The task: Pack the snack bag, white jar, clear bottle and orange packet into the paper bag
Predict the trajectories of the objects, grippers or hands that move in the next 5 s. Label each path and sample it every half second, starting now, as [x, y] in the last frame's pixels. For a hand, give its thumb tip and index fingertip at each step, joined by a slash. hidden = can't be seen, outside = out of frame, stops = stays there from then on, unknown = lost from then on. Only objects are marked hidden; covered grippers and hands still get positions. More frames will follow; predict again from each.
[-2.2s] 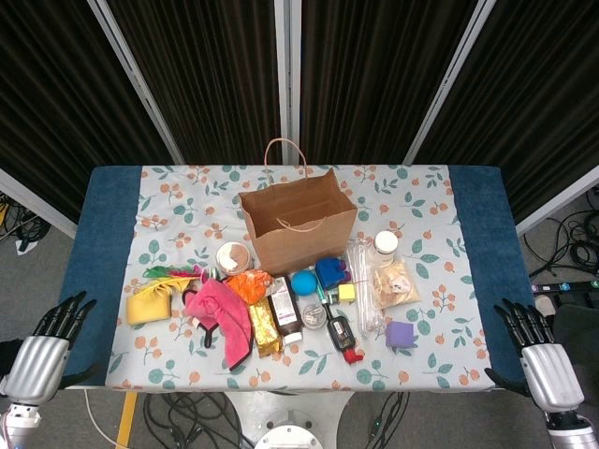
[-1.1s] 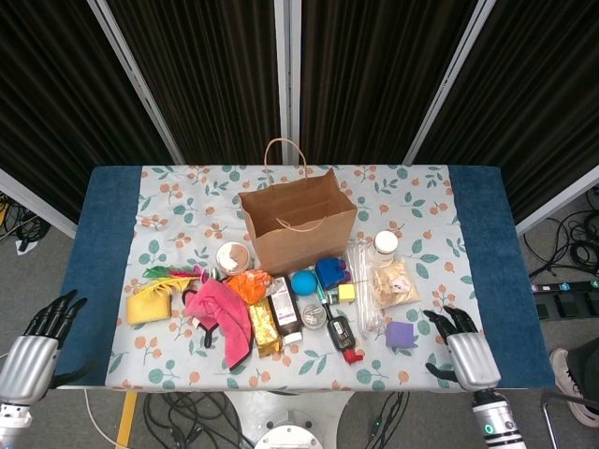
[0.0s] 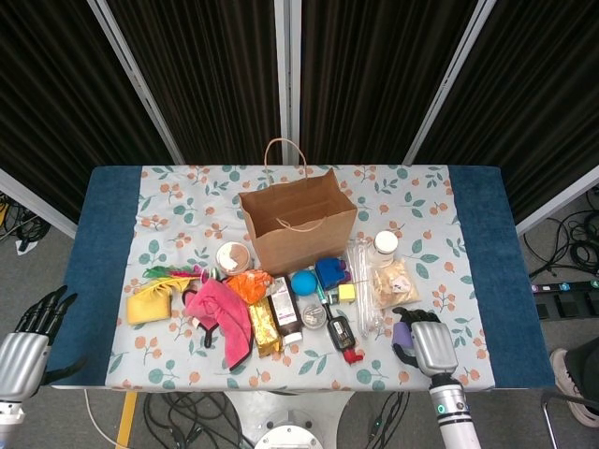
purple block: [405, 335] [411, 289] [383, 214] [330, 186] hidden [307, 227] stops
clear snack bag: [394, 284] [394, 284] [394, 284] [394, 284] [394, 284] [394, 284] [394, 284] [394, 285] [393, 285] [392, 287] [405, 268]
left robot hand: [85, 358]/[77, 295] [89, 357]/[79, 292] [89, 354]/[79, 289] [82, 350]/[71, 285] [81, 349]/[69, 284] [88, 349]/[78, 284] [94, 351]/[86, 287] [94, 353]/[88, 289] [94, 353]/[89, 290] [95, 353]/[88, 290] [98, 355]/[93, 290]
right robot hand: [395, 345]/[394, 311] [399, 302]/[400, 264] [367, 232]/[367, 188] [313, 202]/[309, 159] [309, 207]/[305, 145] [362, 228]/[367, 157] [409, 280]/[413, 216] [407, 308]/[403, 251] [389, 310]/[382, 257] [396, 307]/[390, 271] [410, 291]/[404, 248]

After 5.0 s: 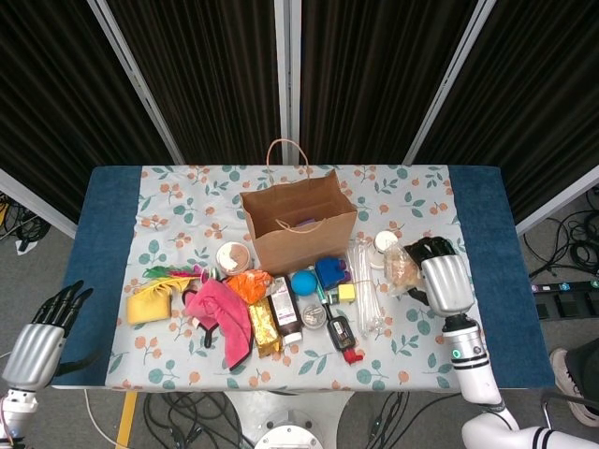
clear snack bag: [405, 268] [357, 182] [297, 175] [303, 181] [294, 204] [276, 227] stops
right robot hand: [410, 291]/[404, 248] [365, 212]/[358, 157] [302, 203]/[305, 149] [303, 211]/[314, 159] [297, 219]/[312, 168] [309, 209]/[328, 153] [366, 202]/[384, 141] [410, 252]/[408, 200] [390, 260]/[387, 211] [382, 261]/[377, 219] [381, 255]/[376, 223]

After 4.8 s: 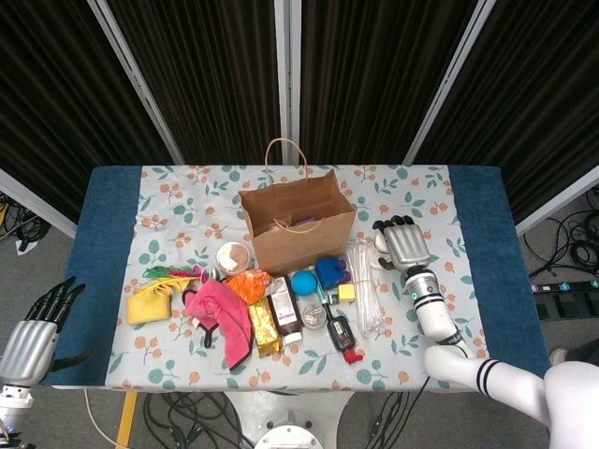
white jar: [383, 249] [381, 230] [361, 181] [316, 186] [322, 216] [325, 223] stops
left robot hand: [94, 350]/[85, 285] [96, 350]/[87, 285] [97, 349]/[87, 285] [91, 350]/[81, 284] [92, 350]/[83, 284] [103, 350]/[95, 285] [111, 350]/[106, 286] [107, 345]/[101, 282] [103, 339]/[98, 277] stops
right robot hand: [380, 259]/[374, 225] [381, 240]/[377, 209] [363, 197]/[363, 160] [320, 198]/[317, 156] [325, 201]/[323, 141] [381, 237]/[370, 182] [417, 299]/[387, 266] [388, 296]/[366, 282] [379, 296]/[349, 272] [374, 296]/[344, 272] [376, 296]/[353, 278]

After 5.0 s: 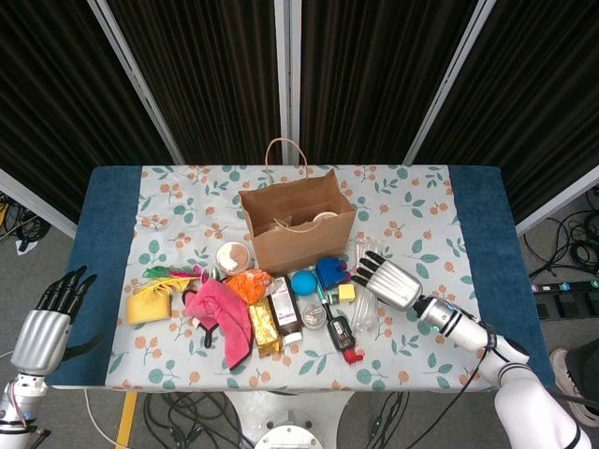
clear plastic bundle of straws: [367, 285] [373, 283] [370, 265] [349, 211] [296, 192] [308, 195] [279, 209] [267, 214] stops
left robot hand: [102, 337]/[95, 276] [103, 340]/[96, 277] [112, 337]/[105, 276] [108, 335]/[99, 273] [103, 333]/[92, 271] [105, 332]/[93, 271] [105, 332]/[93, 271] [114, 338]/[110, 275] [152, 347]/[159, 287] [193, 349]/[212, 299] [226, 341]/[249, 302]
right robot hand: [376, 296]/[353, 278] [383, 295]/[363, 279] [389, 285]/[366, 262] [379, 245]/[355, 210] [308, 203]/[310, 175] [310, 204]/[325, 172] [307, 215]/[321, 159] [331, 213]/[350, 136] [385, 221]/[414, 133] [410, 271]/[429, 194] [419, 320]/[428, 256]

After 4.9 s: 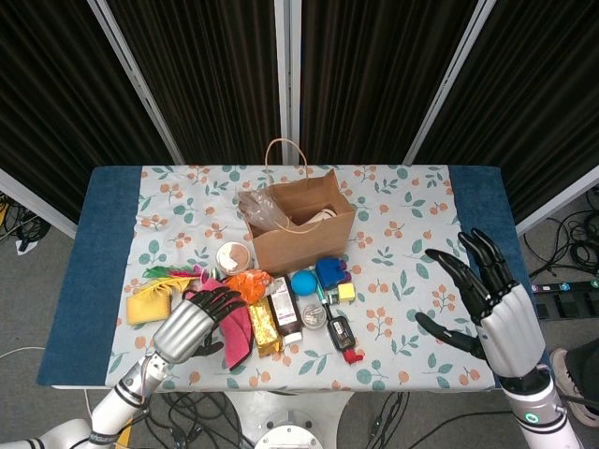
orange packet: [249, 285] [249, 285] [249, 285] [249, 285] [249, 285] [249, 285] [249, 285] [242, 290] [228, 292] [186, 223] [222, 178]
left robot hand: [223, 344]/[245, 303] [239, 329]/[262, 298] [244, 323]/[270, 294] [245, 318]/[271, 292] [248, 316]/[275, 291] [247, 312]/[273, 289] [246, 310]/[271, 291] [243, 308]/[263, 297] [231, 309]/[249, 298] [190, 240]/[204, 225] [228, 198]/[243, 181]
right robot hand: [416, 316]/[426, 252] [431, 335]/[439, 274] [437, 328]/[448, 266] [437, 326]/[447, 264] [437, 324]/[448, 262] [435, 324]/[445, 261] [436, 322]/[446, 260] [434, 325]/[446, 263] [441, 336]/[454, 273] [456, 338]/[476, 274] [462, 332]/[488, 269]

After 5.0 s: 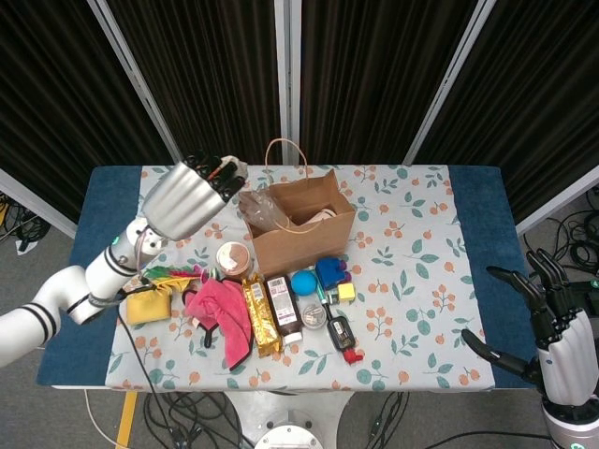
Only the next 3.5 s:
orange packet: [222, 178] [297, 188] [301, 198] [295, 211] [295, 208] [308, 219] stops
left robot hand: [228, 198]/[243, 181] [301, 210]/[324, 192] [304, 220]/[323, 206] [303, 204]/[329, 179] [299, 195]/[326, 168] [266, 176]/[293, 142] [157, 209]/[160, 163] [100, 293]/[100, 240]
right robot hand: [462, 332]/[488, 269] [483, 319]/[513, 254] [490, 304]/[520, 238] [486, 302]/[518, 237] [486, 301]/[517, 237] [484, 302]/[514, 237] [487, 313]/[517, 246] [513, 323]/[531, 261]

